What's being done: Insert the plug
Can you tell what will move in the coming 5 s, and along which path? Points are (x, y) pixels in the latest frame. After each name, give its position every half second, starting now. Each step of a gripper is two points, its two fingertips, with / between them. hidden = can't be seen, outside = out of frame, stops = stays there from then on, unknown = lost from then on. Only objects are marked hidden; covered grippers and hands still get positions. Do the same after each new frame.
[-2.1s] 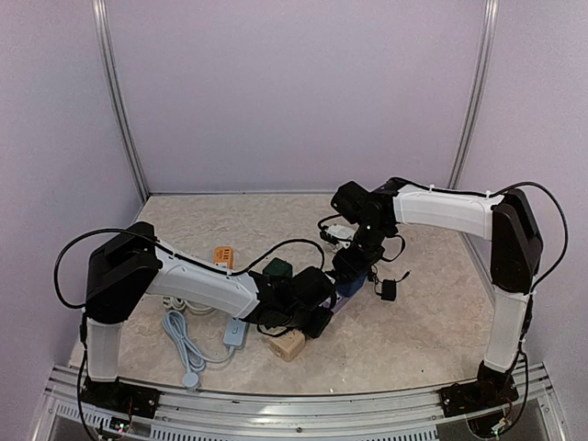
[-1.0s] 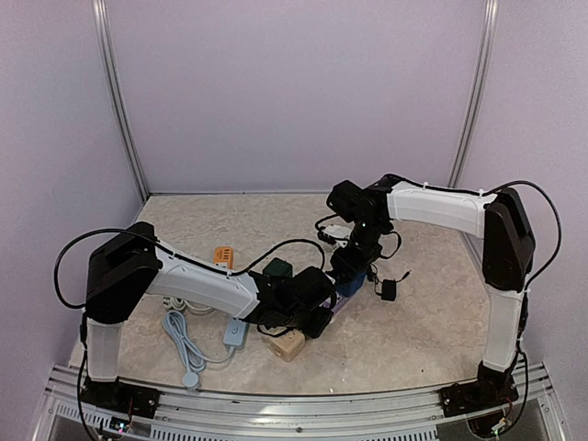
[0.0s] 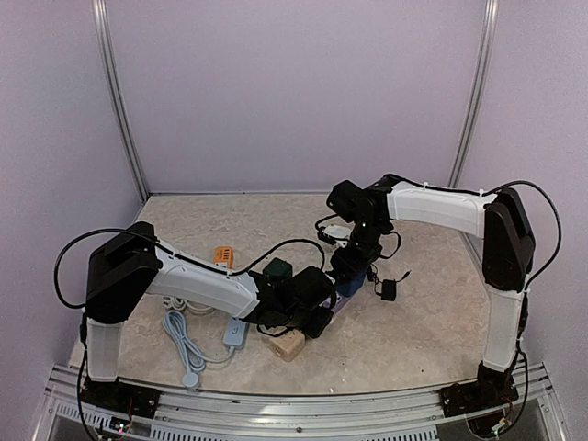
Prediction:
robot's left gripper: (312, 311)/(327, 321) (312, 311)/(327, 321) (312, 311)/(327, 321) (312, 311)/(327, 321) (312, 311)/(327, 321) (311, 311)/(327, 320) (310, 311)/(326, 320) (308, 311)/(323, 320) (307, 310)/(322, 320) (302, 309)/(323, 323) (296, 307)/(325, 325)

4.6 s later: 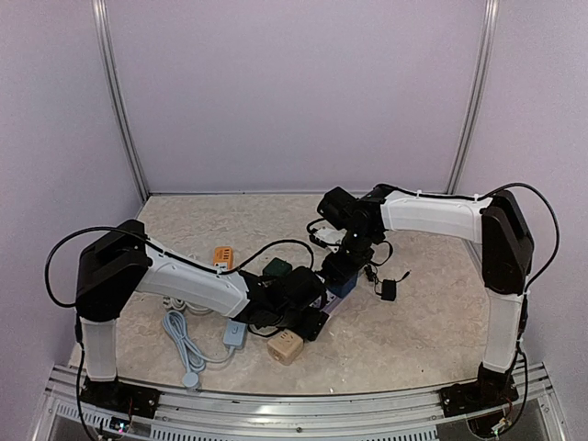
blue cube adapter: (341, 282) (341, 282) (341, 282) (341, 282) (340, 282) (338, 284) (336, 284) (345, 271) (369, 238) (384, 235) (383, 234)
purple power strip: (327, 302) (326, 302) (326, 302) (325, 302) (325, 303) (321, 305) (321, 304) (329, 289) (351, 254) (367, 254) (367, 254)
robot's left gripper: (298, 308)/(323, 324) (295, 306)/(325, 325) (290, 310)/(321, 329) (287, 310)/(318, 330) (289, 302)/(322, 322) (289, 273)/(325, 290) (284, 270)/(320, 286) (282, 273)/(318, 289) (276, 274)/(312, 288) (260, 271)/(297, 281) (242, 269)/(279, 271)
robot's right gripper: (332, 289)/(347, 275) (332, 289)/(347, 275) (333, 296)/(353, 278) (332, 296)/(357, 274) (331, 286)/(358, 264) (327, 289)/(347, 272) (330, 287)/(345, 274) (344, 267)/(360, 256) (365, 237)/(383, 230) (380, 219)/(411, 210) (392, 213)/(427, 209)

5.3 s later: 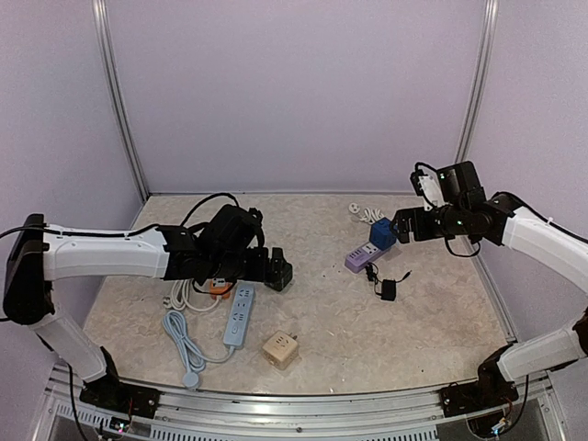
dark green cube adapter: (277, 275) (277, 275) (277, 275) (280, 273) (287, 276) (294, 275) (302, 274) (300, 280) (297, 281) (296, 284) (300, 291)
robot's left gripper: (247, 263)/(285, 265) (261, 252)/(297, 257) (260, 274)/(293, 281) (270, 274)/(290, 278) (279, 274)/(295, 278) (294, 273)/(302, 289) (300, 269)/(306, 287) (301, 275)/(303, 291) (300, 277)/(299, 294) (300, 278)/(299, 295) (296, 271)/(296, 296)
robot's right gripper: (391, 226)/(423, 222) (392, 228)/(424, 224) (388, 230)/(420, 226) (386, 230)/(418, 227) (379, 238)/(409, 232) (357, 263)/(380, 247) (335, 284)/(349, 255) (322, 290)/(329, 257) (311, 298)/(314, 269) (305, 294)/(308, 271) (309, 301)/(311, 281)

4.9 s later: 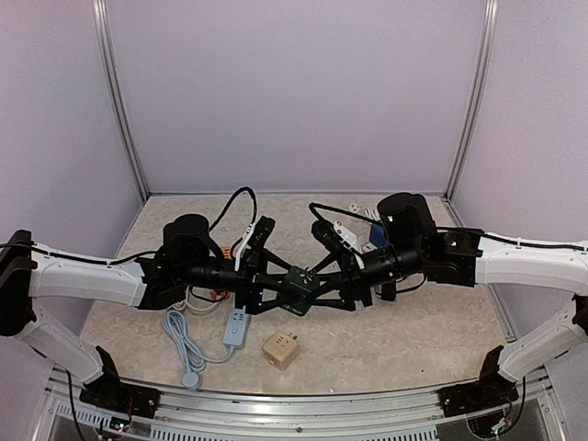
dark green cube adapter: (299, 290) (307, 299) (308, 306) (309, 313) (310, 291) (313, 242) (324, 214) (333, 219) (342, 224) (347, 227) (348, 226)
robot's left gripper: (298, 274)/(298, 296) (293, 260)/(291, 293) (305, 288)/(302, 317) (305, 296)/(304, 314) (305, 280)/(308, 295) (298, 236)/(305, 234) (313, 220)/(313, 211) (328, 239)/(328, 228) (334, 237)/(334, 226) stops
robot's right gripper: (307, 299)/(309, 278) (316, 306)/(318, 286) (318, 310)/(319, 290) (318, 318)/(318, 297) (325, 308)/(331, 270) (340, 269)/(364, 231) (334, 251)/(365, 219) (323, 253)/(357, 218) (328, 247)/(357, 218) (330, 246)/(359, 220) (336, 241)/(357, 222)

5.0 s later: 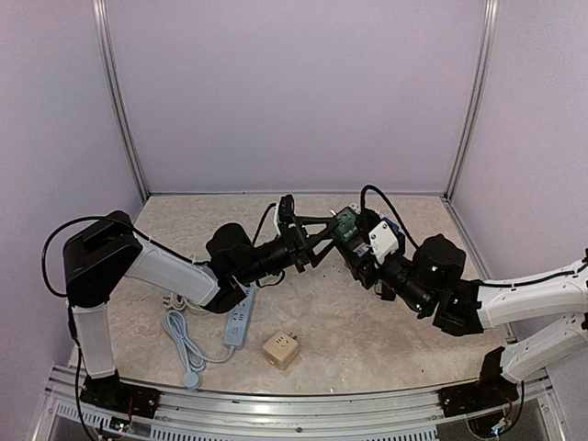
dark green cube adapter: (348, 226) (346, 240) (344, 254) (329, 248) (333, 253) (338, 254) (346, 252) (349, 254) stops
light blue power strip: (239, 316) (239, 316) (239, 316) (239, 316) (239, 316) (239, 316) (239, 316) (239, 316) (242, 315) (251, 312) (259, 309)
robot's left gripper: (338, 235)/(336, 222) (296, 250)/(296, 228) (228, 218)/(252, 199) (181, 261)/(219, 249) (185, 265)/(224, 255) (193, 264)/(232, 254) (195, 272)/(235, 263) (207, 288)/(245, 282) (227, 303)/(258, 299) (235, 309)/(256, 307) (244, 306)/(261, 306)
robot's right gripper: (336, 242)/(358, 223) (352, 236)/(372, 216) (347, 261)/(351, 245) (331, 256)/(333, 244) (335, 260)/(341, 249) (339, 260)/(347, 249) (345, 259)/(356, 248) (347, 259)/(361, 249) stops

